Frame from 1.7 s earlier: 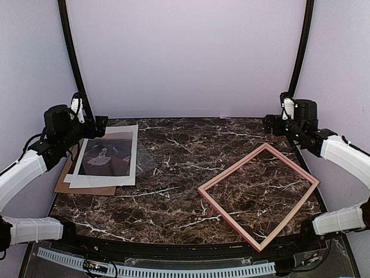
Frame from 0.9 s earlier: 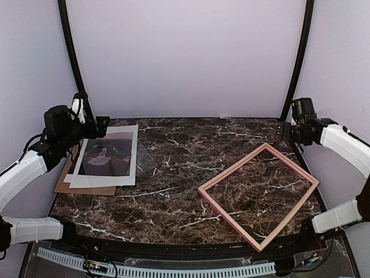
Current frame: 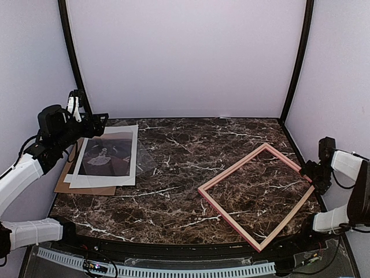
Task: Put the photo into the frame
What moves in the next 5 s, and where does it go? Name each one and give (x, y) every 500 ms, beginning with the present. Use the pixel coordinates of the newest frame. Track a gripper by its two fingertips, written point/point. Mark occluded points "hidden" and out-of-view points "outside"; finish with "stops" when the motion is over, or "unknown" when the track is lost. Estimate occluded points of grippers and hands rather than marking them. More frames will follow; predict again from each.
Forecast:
pink wooden picture frame: (260, 190) (251, 183) (241, 176) (231, 170) (223, 167) stops
clear plastic sheet: (117, 153) (117, 153) (117, 153) (117, 153) (117, 153) (117, 153) (117, 153) (117, 153) (118, 153) (123, 153) (127, 153)
white mat border: (108, 156) (108, 156) (108, 156) (108, 156) (108, 156) (108, 156) (108, 156) (108, 156) (109, 156) (116, 156) (121, 156)
photo of a woman in a white dress: (105, 155) (105, 155) (105, 155) (105, 155) (105, 155) (105, 155) (105, 155) (105, 155) (105, 155) (112, 155) (117, 155)
robot's left gripper: (88, 114)/(108, 115) (89, 115)/(109, 115) (92, 117)/(111, 118) (95, 123)/(114, 123) (96, 131)/(115, 131) (74, 142)/(92, 136) (68, 150)/(84, 145) (68, 156)/(84, 151) (69, 157)/(85, 152) (81, 156)/(97, 153) (82, 148)/(99, 145)
robot's right gripper: (304, 175)/(318, 190) (302, 183)/(312, 195) (292, 172)/(298, 177) (256, 144)/(262, 146) (246, 141)/(255, 142) (233, 136)/(249, 135) (222, 148)/(238, 147) (219, 148)/(235, 148) (218, 148)/(234, 148) (218, 150)/(234, 150) (217, 152)/(233, 151)

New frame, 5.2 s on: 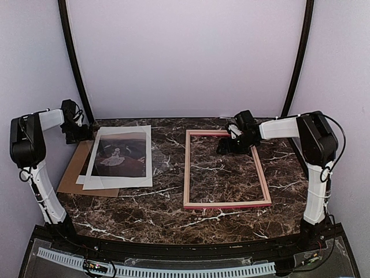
pink wooden picture frame: (223, 167) (223, 167) (223, 167) (223, 167) (223, 167) (223, 167) (223, 167) (223, 167) (226, 167) (233, 167) (235, 167)
clear plastic sheet: (127, 153) (128, 152) (129, 151) (137, 145) (137, 145) (137, 145) (136, 151) (134, 156) stops
white mat border: (121, 156) (122, 156) (124, 154) (131, 146) (131, 146) (131, 146) (132, 150) (132, 154) stops
photo of a woman in a white dress: (117, 155) (118, 155) (119, 153) (127, 147) (127, 147) (127, 147) (127, 151) (127, 154) stops
brown backing board: (98, 163) (99, 163) (101, 162) (110, 157) (110, 157) (110, 157) (111, 162) (110, 166) stops
robot's left gripper: (77, 142)/(93, 139) (73, 155)/(88, 150) (75, 157)/(90, 152) (88, 158)/(105, 155) (97, 149)/(114, 147) (117, 148)/(133, 150) (121, 159)/(136, 164) (116, 170)/(130, 178) (115, 167)/(129, 175) (110, 161)/(128, 165) (93, 170)/(112, 165)
robot's right gripper: (217, 152)/(233, 152) (217, 153)/(233, 153) (216, 154)/(232, 153) (215, 154)/(231, 153) (214, 155)/(231, 154) (215, 157)/(232, 156) (217, 159)/(234, 157) (227, 162)/(246, 160) (251, 156)/(269, 156) (259, 160)/(268, 161) (246, 153)/(263, 152)

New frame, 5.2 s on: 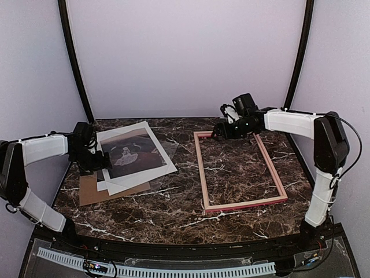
clear plastic sheet: (132, 158) (132, 158) (132, 158) (132, 158) (132, 161) (134, 166) (136, 168) (138, 167) (139, 167) (141, 164) (144, 160)
robot's left gripper: (94, 173)/(112, 167) (115, 157)/(133, 156) (131, 167)/(147, 169) (130, 169)/(146, 172) (130, 174)/(145, 179) (117, 163)/(134, 164) (93, 180)/(109, 173) (96, 188)/(110, 179) (102, 185)/(113, 176) (102, 185)/(113, 176) (103, 180)/(116, 170)
robot's right gripper: (212, 137)/(230, 135) (174, 135)/(189, 132) (167, 142)/(181, 140) (166, 146)/(178, 145) (174, 165)/(184, 164) (171, 164)/(181, 161) (170, 166)/(182, 164) (173, 171)/(182, 170) (177, 181)/(184, 181) (176, 180)/(180, 180) (181, 164)/(181, 164)

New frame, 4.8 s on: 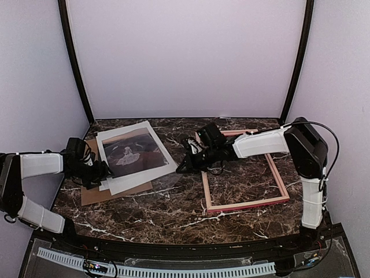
pink wooden picture frame: (237, 167) (237, 167) (237, 167) (237, 167) (237, 167) (237, 167) (237, 167) (237, 167) (237, 167) (236, 167) (229, 168)
clear plastic sheet: (142, 162) (149, 155) (159, 165) (172, 172) (175, 174) (177, 175) (179, 172) (178, 169) (174, 156) (168, 151) (174, 144)
robot's left gripper: (101, 183)/(114, 174) (116, 179)/(129, 170) (131, 188)/(145, 179) (138, 202)/(153, 191) (146, 198)/(160, 186) (149, 195)/(159, 186) (154, 184)/(159, 180) (156, 175)/(157, 175) (154, 153)/(154, 153) (153, 138)/(153, 138) (156, 127)/(157, 127)
robot's right gripper: (178, 171)/(178, 171) (188, 153)/(188, 154) (204, 171)/(204, 171) (217, 180)/(218, 180) (219, 184)/(219, 184) (220, 186)/(220, 186) (220, 187)/(220, 187) (217, 187)/(225, 190) (241, 162)/(260, 166) (265, 164)/(279, 166) (265, 170)/(270, 171)

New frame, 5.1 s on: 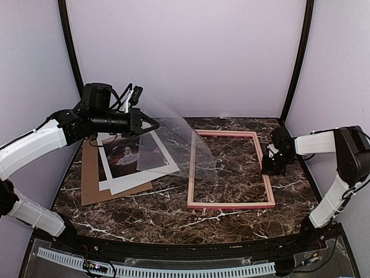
pink wooden picture frame: (227, 168) (224, 170) (221, 173) (218, 175) stops
clear plastic sheet: (175, 142) (192, 144) (210, 146) (227, 148) (225, 156) (222, 165) (220, 171) (221, 170) (221, 170) stops
robot's left gripper: (158, 125)/(158, 125) (173, 124)/(173, 124) (198, 119)/(199, 119) (206, 147)/(207, 146) (195, 178)/(196, 177) (195, 177)/(196, 177) (197, 172)/(197, 171) (198, 169)/(198, 169) stops
robot's right gripper: (262, 172)/(266, 173) (252, 180)/(258, 180) (261, 167)/(275, 171) (277, 159)/(291, 164) (278, 160)/(292, 165) (276, 161)/(289, 166) (274, 162)/(287, 166) (273, 162)/(286, 167) (270, 163)/(283, 168) (265, 163)/(278, 167) (261, 165)/(274, 168)

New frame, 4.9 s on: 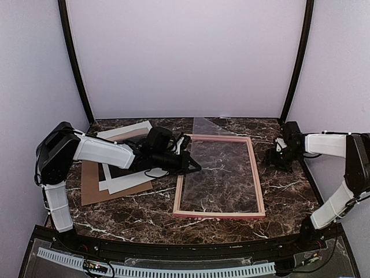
robot's left gripper: (200, 169)/(200, 169) (199, 167)/(205, 165) (197, 166)/(200, 165) (200, 165)/(200, 165) (204, 153)/(204, 153) (218, 136)/(218, 136) (213, 156)/(214, 156) (207, 167)/(211, 165) (206, 164)/(209, 162) (204, 168)/(204, 168) (199, 169)/(200, 169)
robot's right gripper: (261, 164)/(274, 168) (259, 165)/(272, 169) (257, 165)/(270, 169) (256, 165)/(269, 169) (259, 164)/(272, 167) (272, 154)/(285, 158) (273, 153)/(286, 158) (271, 155)/(284, 159) (270, 159)/(283, 163) stops

